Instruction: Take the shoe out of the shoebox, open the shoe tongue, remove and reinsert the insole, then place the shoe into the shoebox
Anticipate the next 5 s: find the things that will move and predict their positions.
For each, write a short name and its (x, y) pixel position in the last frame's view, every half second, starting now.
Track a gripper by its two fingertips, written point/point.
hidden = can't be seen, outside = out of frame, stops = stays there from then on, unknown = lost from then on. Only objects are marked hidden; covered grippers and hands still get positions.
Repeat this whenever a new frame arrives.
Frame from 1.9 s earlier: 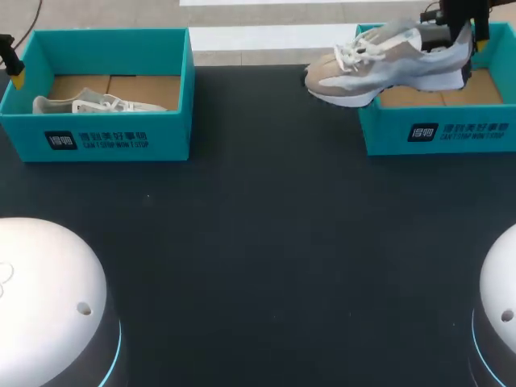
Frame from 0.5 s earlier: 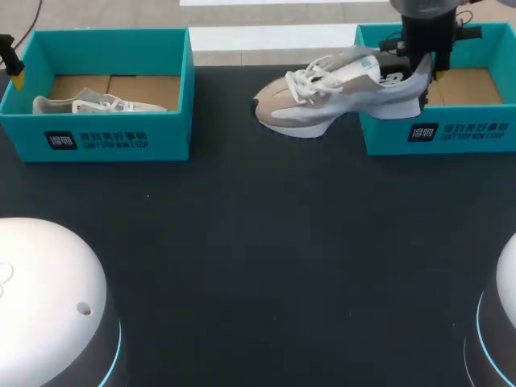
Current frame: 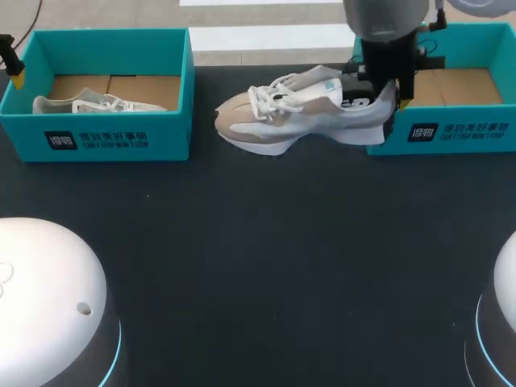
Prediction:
beige and white sneaker: (306, 111) (272, 157) (270, 162) (274, 188) (273, 211) (273, 233) (272, 242) stops
robot's right gripper: (390, 111)/(397, 111) (361, 158)/(369, 158) (360, 163)/(367, 163) (358, 186)/(365, 186) (357, 217)/(364, 217) (352, 232)/(359, 232) (345, 233)/(352, 233) (340, 236)/(351, 236) (321, 228)/(364, 227) (319, 192)/(365, 196) (310, 187)/(357, 174)

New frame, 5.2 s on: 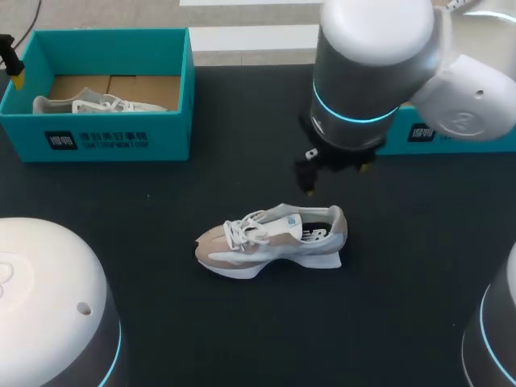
robot's right gripper: (311, 192)/(354, 171) (314, 192)/(352, 166) (332, 191)/(355, 152) (350, 193)/(362, 150) (353, 194)/(364, 152) (357, 202)/(357, 158) (377, 211)/(365, 168) (381, 215)/(370, 174) (390, 241)/(379, 201) (392, 252)/(384, 214) (395, 251)/(388, 214)

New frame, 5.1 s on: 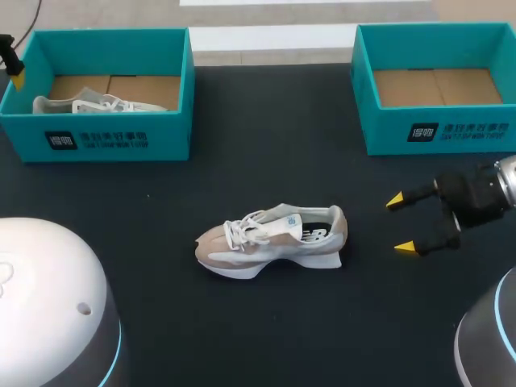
robot's right gripper: (395, 251)/(388, 214) (396, 251)/(388, 214) (393, 252)/(388, 215) (391, 250)/(387, 214) (387, 252)/(383, 216) (362, 257)/(360, 221) (344, 258)/(340, 223) (330, 262)/(326, 228) (319, 263)/(316, 229) (315, 263)/(313, 231) (315, 263)/(312, 231)

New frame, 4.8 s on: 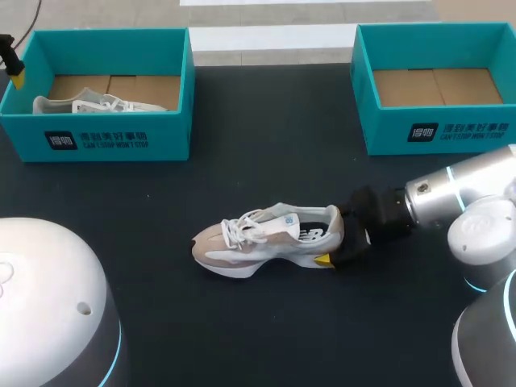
robot's left gripper: (18, 89)/outside (17, 89)/outside (41, 92)/outside (53, 96)/(11, 116) (67, 92)/(40, 120) (84, 98)/(81, 132) (87, 103)/(109, 132) (88, 110)/(125, 128) (104, 137)/(150, 141) (144, 155)/(190, 154) (161, 171)/(207, 171)

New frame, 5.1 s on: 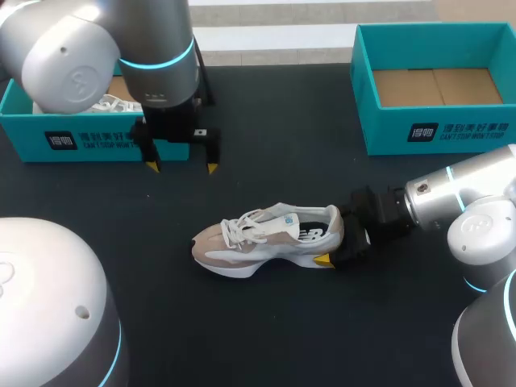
robot's left gripper: (161, 170)/(207, 171) (181, 180)/(227, 179) (213, 208)/(259, 205) (241, 219)/(287, 216) (250, 220)/(297, 218) (249, 223)/(296, 220) (244, 224)/(290, 221) (242, 222)/(288, 220) (245, 219)/(290, 218) (247, 218)/(292, 217) (266, 219)/(310, 219)

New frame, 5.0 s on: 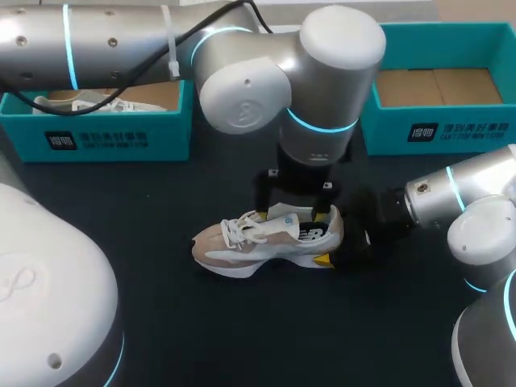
robot's left gripper: (266, 219)/(310, 219) (267, 229)/(310, 231) (258, 234)/(300, 239) (243, 230)/(284, 238) (238, 227)/(273, 232) (246, 224)/(251, 224) (224, 231)/(226, 231) (202, 245)/(204, 245) (179, 253)/(199, 252) (153, 247)/(194, 242) (152, 222)/(198, 227)

